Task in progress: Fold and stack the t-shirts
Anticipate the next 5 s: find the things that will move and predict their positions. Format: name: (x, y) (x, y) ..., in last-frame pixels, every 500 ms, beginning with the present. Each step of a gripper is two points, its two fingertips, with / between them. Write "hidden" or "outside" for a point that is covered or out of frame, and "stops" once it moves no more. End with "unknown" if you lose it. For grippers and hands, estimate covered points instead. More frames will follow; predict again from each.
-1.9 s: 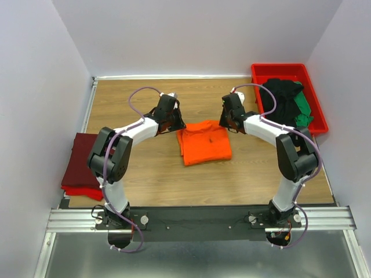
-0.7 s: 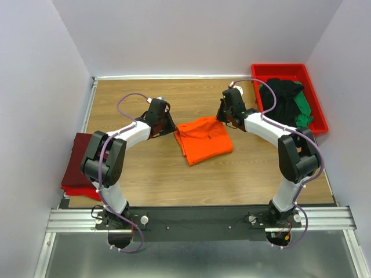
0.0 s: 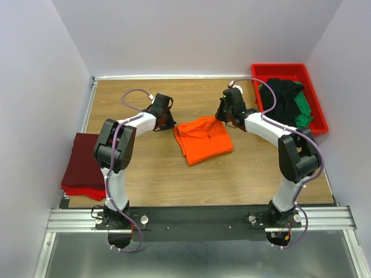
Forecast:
orange t-shirt: (203, 140) (203, 136) (204, 135) (209, 138) (212, 140) (212, 139) (212, 139) (210, 140) stops
robot's left gripper: (173, 126)/(173, 126) (175, 126)/(175, 126) (176, 126)/(176, 126) (188, 145)/(188, 145) (175, 122)/(182, 118) (193, 111)/(201, 110) (196, 116)/(202, 115) stops
robot's right gripper: (216, 115)/(216, 115) (211, 109)/(211, 109) (205, 106)/(205, 106) (197, 113)/(200, 113) (198, 110)/(210, 110) (191, 135)/(200, 134) (185, 154)/(192, 152) (192, 145)/(195, 144) (188, 152)/(198, 151) stops

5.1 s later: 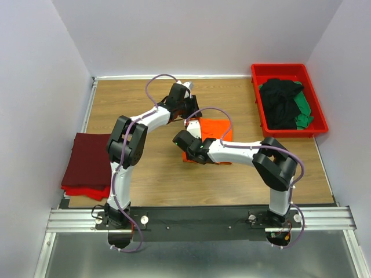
orange t-shirt: (209, 141) (209, 141) (209, 141) (209, 141) (209, 141) (208, 141) (204, 140) (202, 141) (199, 141) stops
robot's left gripper: (196, 115)/(202, 114) (196, 115)/(202, 114) (193, 116)/(202, 115) (191, 120)/(201, 118) (197, 121)/(202, 120) (200, 118)/(200, 118) (199, 111)/(199, 111) (188, 121)/(188, 121) (188, 119)/(188, 119) (180, 118)/(188, 115) (188, 114)/(188, 114)
robot's right gripper: (191, 153)/(194, 152) (200, 144)/(200, 144) (203, 142)/(203, 142) (203, 142)/(203, 142) (203, 142)/(203, 142) (204, 137)/(204, 137) (202, 137)/(202, 137) (191, 140)/(191, 140) (180, 147)/(180, 147) (173, 149)/(187, 146) (214, 122)/(222, 123)

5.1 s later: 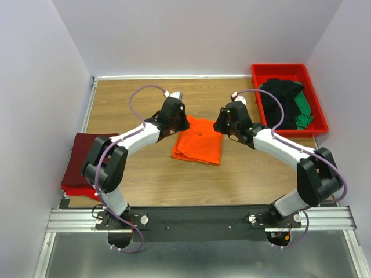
orange t-shirt: (199, 141) (199, 141) (199, 140) (199, 137) (199, 137) (199, 137) (199, 137) (176, 126) (142, 118) (113, 127) (104, 124)
robot's left gripper: (188, 125)/(188, 125) (182, 144)/(182, 144) (183, 133)/(183, 133) (179, 108)/(187, 105) (167, 131)/(179, 127) (170, 135)/(180, 131) (181, 134)/(181, 134) (158, 118)/(158, 118) (121, 112)/(121, 112) (97, 114)/(97, 114) (89, 109)/(89, 109)
robot's right gripper: (214, 125)/(221, 127) (214, 141)/(221, 142) (211, 153)/(217, 154) (199, 153)/(207, 153) (212, 118)/(224, 120) (212, 123)/(223, 125) (211, 125)/(223, 127) (212, 116)/(224, 118) (211, 120)/(223, 122) (208, 121)/(219, 123) (208, 122)/(219, 123)

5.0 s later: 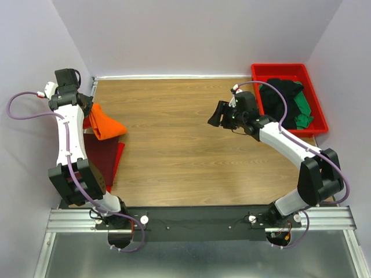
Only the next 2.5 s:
orange t-shirt: (104, 124) (99, 128) (97, 142) (93, 153) stops
robot's left gripper: (89, 109)/(89, 109) (81, 111)/(81, 111) (75, 150)/(78, 140) (71, 160)/(77, 141) (136, 119)/(152, 106) (174, 112)/(193, 110)
robot's right gripper: (208, 122)/(219, 123) (209, 122)/(220, 124) (207, 125)/(218, 127) (205, 130)/(216, 131) (211, 122)/(223, 123) (226, 118)/(240, 121)

